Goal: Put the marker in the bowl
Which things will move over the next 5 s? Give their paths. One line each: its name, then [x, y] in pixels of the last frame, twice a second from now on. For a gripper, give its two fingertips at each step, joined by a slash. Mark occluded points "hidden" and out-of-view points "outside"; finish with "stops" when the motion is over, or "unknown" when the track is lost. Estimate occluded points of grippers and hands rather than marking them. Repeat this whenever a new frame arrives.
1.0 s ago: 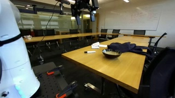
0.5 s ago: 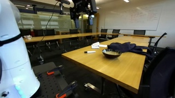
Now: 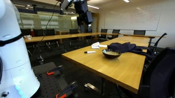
white marker with black cap: [90, 52] [90, 52] [90, 52] [90, 52] [90, 52] [90, 52] [96, 47] [104, 46] [112, 50] [113, 53] [113, 54]
gripper: [90, 31]/[83, 32] [86, 42]/[84, 40] [90, 48]/[88, 45] [91, 51]/[89, 48] [92, 53]/[90, 51] [92, 52]/[92, 51] [98, 47]/[97, 46] [107, 45]/[106, 45] [114, 49]/[113, 49] [116, 48]/[114, 48] [113, 46]/[108, 44]

